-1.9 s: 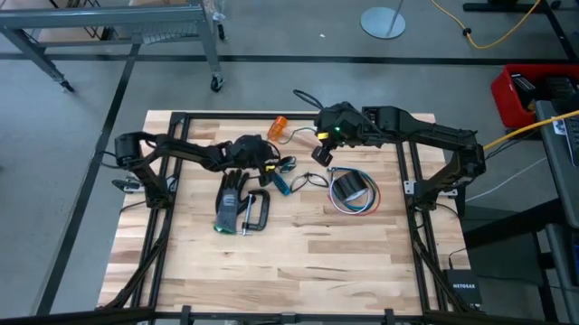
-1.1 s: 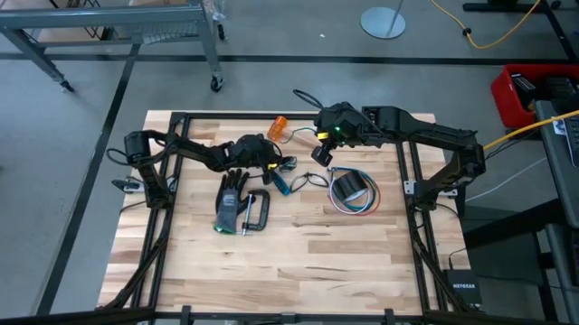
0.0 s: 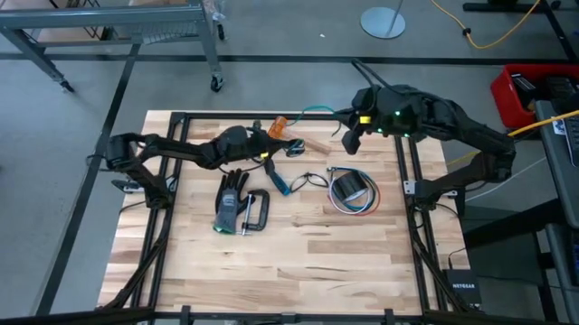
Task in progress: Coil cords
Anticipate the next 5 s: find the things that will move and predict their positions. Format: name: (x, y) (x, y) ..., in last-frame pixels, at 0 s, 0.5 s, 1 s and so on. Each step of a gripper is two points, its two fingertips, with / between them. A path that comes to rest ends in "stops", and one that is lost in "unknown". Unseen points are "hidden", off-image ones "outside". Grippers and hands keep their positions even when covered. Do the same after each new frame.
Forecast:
black wire spool: (295, 148) (284, 140) (282, 137) (282, 137) (282, 136) (284, 132) (285, 129) (286, 145) (286, 153) (284, 157) (284, 158)
green wire: (311, 117) (307, 111) (310, 115) (303, 121) (282, 143) (282, 150) (281, 149) (283, 158) (281, 164) (277, 166) (275, 166)
robot's left gripper: (289, 144)/(289, 144) (276, 134)/(276, 134) (274, 131)/(274, 131) (274, 131)/(274, 131) (274, 131)/(274, 131) (276, 127)/(276, 127) (276, 119)/(276, 119) (279, 138)/(279, 138) (279, 146)/(279, 146) stops
robot's right gripper: (333, 116)/(334, 115) (346, 111)/(347, 109) (355, 114)/(355, 113) (350, 116)/(350, 115) (328, 125)/(331, 117) (331, 128)/(335, 117) (318, 142)/(322, 132) (313, 145)/(316, 134) (298, 154)/(299, 143) (291, 156)/(292, 145) (288, 158)/(288, 156)

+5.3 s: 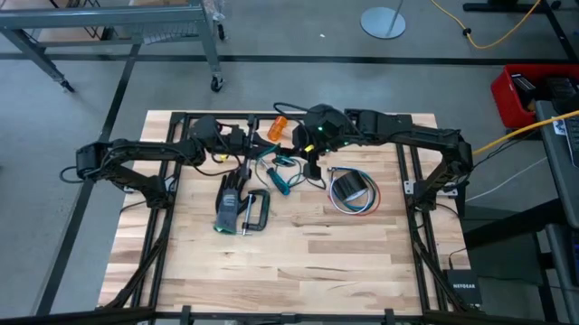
black wire spool: (284, 159) (293, 152) (302, 147) (301, 144) (296, 139) (291, 136) (285, 136) (279, 135) (285, 133) (305, 129) (317, 139)
green wire: (275, 166) (276, 166) (284, 167) (291, 170) (294, 172) (295, 172) (294, 168) (293, 165) (292, 162) (289, 161) (286, 164)
robot's left gripper: (279, 147)/(279, 147) (280, 148)/(280, 149) (280, 146)/(280, 152) (281, 145)/(280, 152) (283, 158)/(282, 164) (287, 147)/(288, 155) (289, 152)/(289, 160) (289, 152)/(290, 159) (287, 149)/(287, 150) (281, 140)/(281, 140) (272, 132)/(272, 132)
robot's right gripper: (290, 156)/(290, 155) (295, 154)/(295, 154) (309, 142)/(309, 142) (311, 141)/(311, 141) (307, 132)/(307, 132) (295, 136)/(295, 136) (285, 128)/(285, 128) (283, 130)/(283, 130) (288, 129)/(288, 129) (313, 125)/(313, 125) (323, 136)/(323, 135)

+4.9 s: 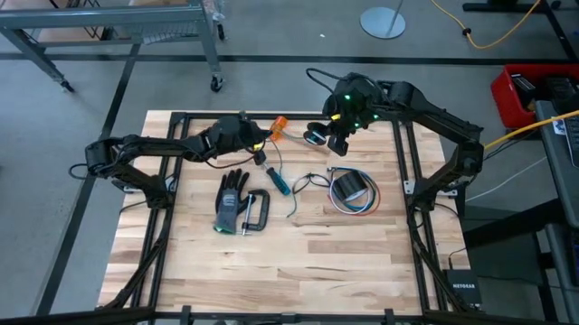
black wire spool: (316, 135) (321, 152) (313, 153) (300, 153) (297, 138) (292, 140) (295, 133) (297, 127) (295, 126) (290, 123) (281, 112)
green wire: (285, 164) (288, 163) (287, 163) (284, 162) (280, 156) (277, 148) (281, 144) (285, 143) (284, 143) (285, 143) (292, 147)
robot's left gripper: (273, 133)/(273, 133) (273, 132)/(273, 132) (276, 131)/(276, 131) (271, 120)/(271, 120) (268, 117)/(268, 117) (263, 112)/(263, 112) (273, 107)/(273, 107) (272, 103)/(272, 103) (273, 106)/(273, 106) (273, 105)/(273, 105) (277, 112)/(277, 112)
robot's right gripper: (323, 133)/(323, 133) (328, 153)/(328, 152) (317, 153)/(317, 153) (305, 153)/(305, 153) (300, 138)/(300, 138) (300, 139)/(300, 139) (295, 129)/(295, 129) (311, 121)/(311, 121) (304, 119)/(304, 119) (297, 122)/(297, 122) (286, 111)/(286, 111)

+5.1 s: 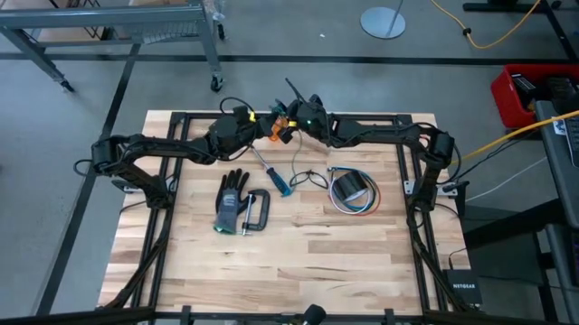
black wire spool: (280, 110) (280, 117) (281, 124) (285, 125) (289, 126) (289, 127) (285, 127) (288, 120) (287, 118) (281, 123) (278, 125)
green wire: (294, 147) (292, 152) (290, 156) (285, 152) (280, 149) (279, 148) (279, 146) (284, 146) stops
robot's left gripper: (278, 113)/(278, 113) (276, 117)/(276, 117) (263, 119)/(263, 119) (254, 107)/(254, 107) (274, 113)/(274, 113) (271, 110)/(271, 110) (269, 104)/(269, 104) (274, 106)/(274, 106) (277, 107)/(277, 107) (280, 113)/(280, 113) (276, 107)/(276, 107)
robot's right gripper: (285, 110)/(285, 110) (294, 118)/(294, 118) (288, 123)/(288, 123) (289, 129)/(289, 129) (296, 125)/(296, 125) (295, 127)/(296, 127) (292, 129)/(292, 129) (302, 120)/(302, 120) (299, 117)/(299, 117) (286, 119)/(286, 119) (287, 128)/(287, 128)

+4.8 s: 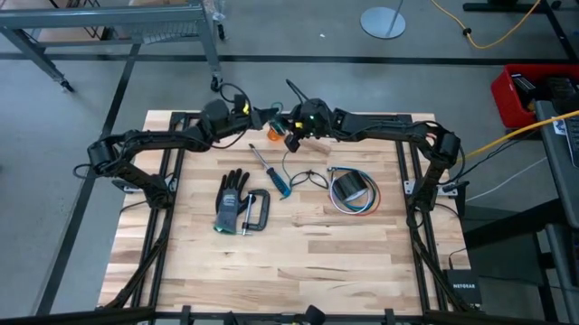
black wire spool: (279, 125) (276, 125) (274, 121) (275, 126) (271, 128) (268, 127) (268, 122) (269, 114) (277, 115) (286, 117) (299, 127)
green wire: (286, 148) (281, 151) (284, 152) (279, 152) (276, 154) (274, 156) (276, 157) (278, 156) (277, 158) stops
robot's left gripper: (279, 110)/(279, 110) (278, 109)/(278, 109) (282, 118)/(282, 118) (278, 106)/(278, 106) (279, 111)/(279, 111) (283, 114)/(283, 114) (283, 117)/(283, 117) (283, 120)/(283, 120) (280, 130)/(280, 130) (277, 134)/(277, 134) (274, 135)/(274, 135)
robot's right gripper: (286, 125)/(286, 125) (282, 124)/(282, 124) (279, 119)/(279, 119) (283, 131)/(283, 131) (275, 129)/(275, 129) (274, 130)/(274, 130) (275, 121)/(275, 121) (276, 114)/(276, 114) (279, 104)/(279, 104) (282, 107)/(282, 107) (304, 127)/(304, 127)

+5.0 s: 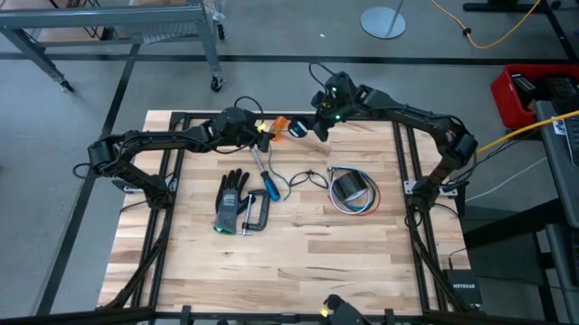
black wire spool: (299, 127) (301, 128) (298, 124) (287, 119) (276, 116) (274, 117) (271, 120) (269, 118) (273, 114) (279, 116) (282, 116)
robot's left gripper: (274, 135)/(274, 135) (273, 126)/(273, 126) (276, 118)/(276, 118) (283, 122)/(283, 122) (287, 129)/(287, 129) (288, 133)/(288, 133) (284, 139)/(284, 139) (280, 141)/(281, 144) (279, 144)/(280, 147) (276, 147)/(277, 150) (274, 145)/(275, 148)
robot's right gripper: (304, 127)/(304, 127) (309, 128)/(309, 128) (304, 122)/(304, 122) (294, 116)/(294, 116) (281, 115)/(281, 115) (277, 116)/(277, 116) (274, 120)/(274, 120) (272, 120)/(272, 120) (276, 116)/(276, 116) (282, 117)/(282, 117) (286, 117)/(286, 117)

